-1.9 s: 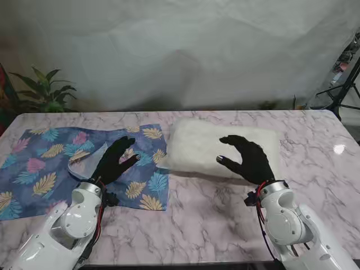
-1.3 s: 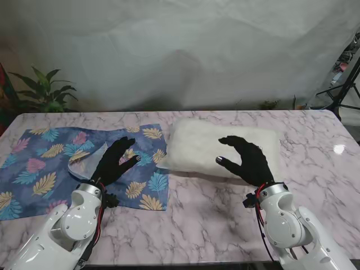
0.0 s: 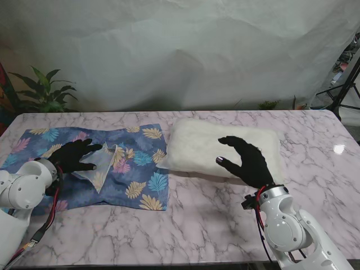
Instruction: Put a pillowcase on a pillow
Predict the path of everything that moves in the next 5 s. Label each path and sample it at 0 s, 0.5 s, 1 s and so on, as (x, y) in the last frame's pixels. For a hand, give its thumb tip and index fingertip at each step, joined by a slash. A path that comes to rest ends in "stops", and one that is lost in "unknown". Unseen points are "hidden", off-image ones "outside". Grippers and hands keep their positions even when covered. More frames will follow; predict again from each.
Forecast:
blue leaf-patterned pillowcase: (84, 170) (84, 170) (84, 170) (84, 170) (84, 170) (89, 169) (96, 167) (104, 165) (114, 164) (125, 165) (128, 166)
left robot hand: (95, 167)/(102, 147) (71, 177)/(86, 159) (69, 178)/(86, 170) (70, 176)/(85, 169) (72, 173)/(83, 165) (77, 164)/(85, 156) (85, 150)/(91, 144) (91, 139)/(97, 136) (97, 132)/(104, 130) (123, 128)/(130, 126) (134, 129)/(140, 131)
right robot hand: (217, 160)/(219, 140) (214, 160)/(215, 141) (213, 159)/(214, 140) (213, 159)/(214, 140) (213, 160)/(213, 141) (213, 159)/(214, 140) (215, 158)/(216, 140) (215, 159)/(217, 139) (214, 162)/(219, 138) (218, 166)/(221, 136) (212, 170)/(214, 143)

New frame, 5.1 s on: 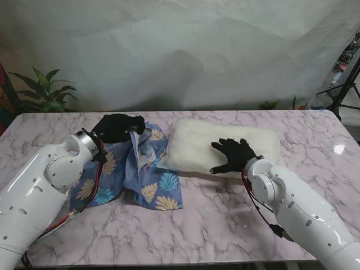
white pillow: (223, 150) (223, 148) (229, 145) (230, 145) (231, 143) (231, 151) (229, 161) (221, 164) (207, 163) (195, 159) (191, 152)
left robot hand: (135, 129)/(141, 133) (120, 134)/(126, 138) (118, 142)/(124, 144) (119, 144)/(125, 147) (119, 144)/(125, 147) (120, 141)/(126, 144) (121, 136)/(128, 138) (125, 135)/(131, 137) (131, 138)/(136, 141) (139, 146)/(144, 150) (141, 151)/(148, 155)
right robot hand: (211, 171)/(212, 144) (212, 171)/(212, 143) (220, 169)/(219, 138) (223, 168)/(228, 137) (234, 168)/(238, 139) (247, 162)/(240, 143) (248, 165)/(240, 151) (242, 162)/(233, 151) (232, 156)/(220, 146) (219, 147)/(206, 138) (211, 140)/(202, 128)

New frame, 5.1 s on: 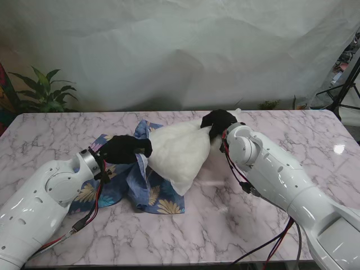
blue leaf-patterned pillowcase: (128, 170) (128, 170) (127, 169) (127, 170) (127, 170) (127, 170) (127, 170) (129, 170) (129, 173) (129, 177) (127, 178)
white pillow: (191, 151) (184, 147) (178, 145) (177, 145) (176, 146) (177, 145) (176, 144) (172, 145) (169, 152) (167, 161) (163, 162)
left robot hand: (142, 151)/(148, 156) (142, 150)/(148, 155) (138, 148)/(144, 152) (137, 155)/(143, 156) (135, 161)/(141, 160) (135, 166)/(141, 163) (139, 164)/(145, 160) (146, 157)/(149, 152) (148, 152)/(148, 146) (146, 148)/(144, 142) (142, 148)/(143, 142)
right robot hand: (210, 139)/(201, 127) (204, 137)/(196, 124) (196, 138)/(191, 124) (196, 138)/(191, 124) (195, 138)/(190, 124) (196, 137)/(191, 124) (193, 136)/(190, 123) (185, 138)/(181, 125) (180, 145)/(175, 131) (177, 155)/(170, 142) (175, 157)/(167, 145)

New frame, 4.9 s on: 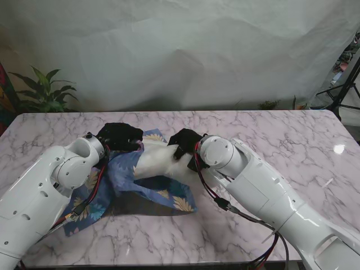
blue leaf-patterned pillowcase: (127, 177) (129, 181) (126, 189) (119, 192) (117, 191) stops
left robot hand: (140, 147)/(141, 141) (152, 152)/(153, 147) (155, 159)/(157, 152) (146, 161)/(154, 142) (113, 164)/(126, 144) (111, 158)/(121, 143) (115, 148)/(123, 138) (119, 136)/(125, 129) (122, 141)/(129, 129) (125, 146)/(132, 128) (108, 150)/(108, 143)

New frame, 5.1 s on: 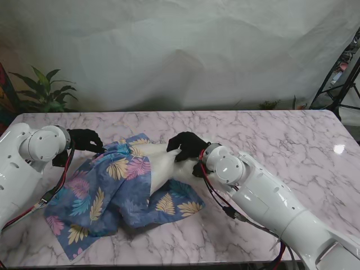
blue leaf-patterned pillowcase: (116, 190) (115, 190) (115, 189) (114, 187) (114, 185) (117, 186) (121, 185) stops
left robot hand: (105, 151)/(102, 146) (104, 152)/(98, 150) (106, 146)/(102, 142) (111, 139)/(107, 132) (123, 131)/(120, 122) (138, 134)/(138, 125) (148, 128)/(148, 121) (149, 122)/(150, 116) (152, 140)/(158, 134) (155, 158)/(166, 151) (150, 163)/(163, 157)

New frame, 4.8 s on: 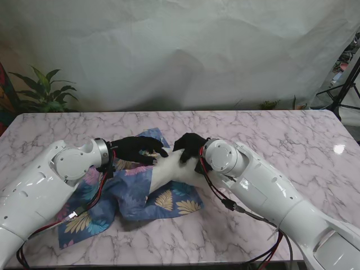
blue leaf-patterned pillowcase: (123, 186) (123, 186) (124, 186) (125, 185) (133, 181) (138, 177) stops
white pillow: (168, 168) (169, 169) (170, 168) (171, 168) (172, 167) stops
left robot hand: (155, 162)/(166, 156) (141, 165)/(155, 157) (145, 169)/(160, 166) (148, 158)/(153, 155) (163, 152)/(167, 151) (167, 152)/(169, 149) (170, 152)/(170, 149) (173, 152)/(170, 149) (171, 154)/(171, 149) (150, 164)/(173, 147) (155, 163)/(167, 164)
right robot hand: (182, 161)/(173, 151) (183, 162)/(174, 151) (183, 161)/(175, 151) (184, 161)/(176, 151) (182, 160)/(175, 149) (185, 157)/(181, 144) (185, 157)/(180, 144) (185, 157)/(180, 144) (185, 158)/(180, 145) (187, 158)/(183, 145) (187, 159)/(183, 146)

